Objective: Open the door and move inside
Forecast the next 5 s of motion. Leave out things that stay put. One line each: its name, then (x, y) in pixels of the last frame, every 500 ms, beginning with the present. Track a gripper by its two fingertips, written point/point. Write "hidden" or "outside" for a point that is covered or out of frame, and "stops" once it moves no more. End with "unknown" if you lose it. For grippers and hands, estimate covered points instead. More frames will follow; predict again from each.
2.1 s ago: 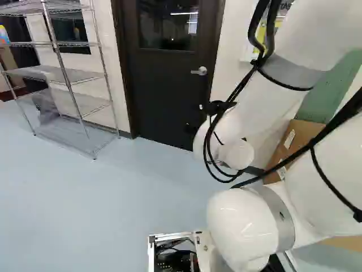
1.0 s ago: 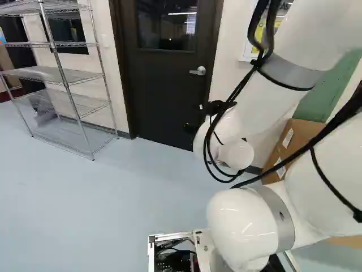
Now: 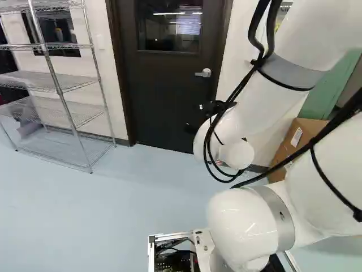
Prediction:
dark door with window and lever handle: (168, 73) (161, 75) (154, 77) (144, 81) (130, 87) (116, 94) (113, 95) stops
robot's right gripper: (187, 123)/(212, 122) (187, 123)/(212, 122) (187, 123)/(212, 122) (187, 123)/(212, 122) (187, 123)/(212, 122) (187, 123)/(212, 122) (187, 123)/(212, 122) (186, 120)/(210, 119) (184, 111)/(208, 110) (180, 104)/(203, 101) (174, 98)/(197, 93)

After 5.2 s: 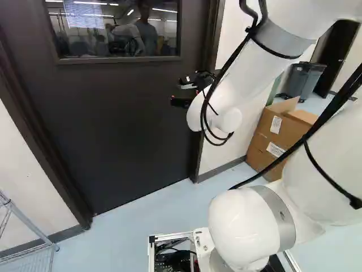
robot's right gripper: (173, 95)/(196, 91) (171, 89)/(194, 84) (169, 88)/(191, 82) (166, 86)/(187, 80) (163, 86)/(183, 78) (163, 90)/(183, 82) (163, 95)/(183, 88) (162, 101)/(180, 94) (162, 106)/(180, 100) (162, 110)/(180, 103) (162, 107)/(179, 100)

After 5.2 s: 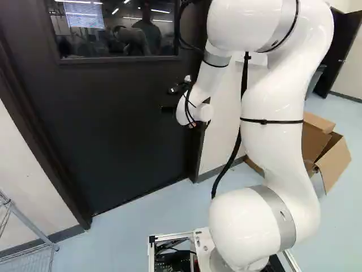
dark door with window and lever handle: (112, 94) (111, 93) (110, 92) (108, 92) (106, 91) (105, 91) (105, 91) (104, 91) (103, 90) (102, 90) (100, 89)
robot's right gripper: (162, 106)/(179, 100) (162, 103)/(179, 98) (162, 101)/(178, 96) (159, 100)/(174, 93) (157, 98)/(171, 92) (155, 99)/(170, 93) (153, 101)/(169, 95) (148, 102)/(164, 96) (141, 103)/(158, 97) (134, 102)/(151, 96) (129, 101)/(146, 94)

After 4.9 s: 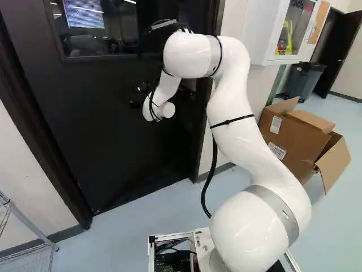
robot's right gripper: (130, 101)/(147, 95) (127, 100)/(144, 93) (126, 101)/(143, 94) (125, 104)/(142, 97) (128, 106)/(146, 99) (135, 107)/(154, 101) (142, 109)/(162, 103) (150, 111)/(170, 105) stops

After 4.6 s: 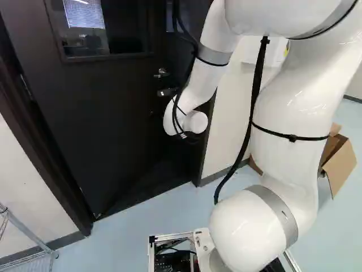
dark door with window and lever handle: (97, 91) (95, 94) (86, 100) (76, 110) (77, 114) (83, 114) (86, 113) (86, 113) (86, 113) (86, 113) (82, 113)
robot's right gripper: (152, 112)/(172, 106) (152, 112)/(172, 106) (152, 112)/(172, 106) (152, 112)/(172, 106) (152, 112)/(172, 106) (152, 112)/(172, 106) (152, 112)/(172, 106) (150, 111)/(171, 106) (145, 111)/(165, 105) (138, 111)/(159, 105) (131, 112)/(152, 105)

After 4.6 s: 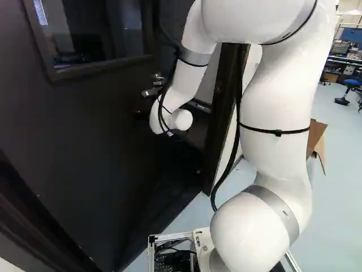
dark door with window and lever handle: (85, 113) (82, 113) (78, 112) (74, 112) (68, 112) (63, 113) (58, 114) (53, 116) (47, 119) (44, 121) (43, 122)
robot's right gripper: (137, 111)/(157, 105) (129, 112)/(150, 105) (122, 112)/(142, 105) (112, 113)/(133, 105) (102, 114)/(124, 105) (93, 115)/(115, 105) (82, 117)/(105, 107) (71, 121)/(95, 109) (61, 126)/(87, 113) (59, 127)/(85, 114) (58, 128)/(85, 114)

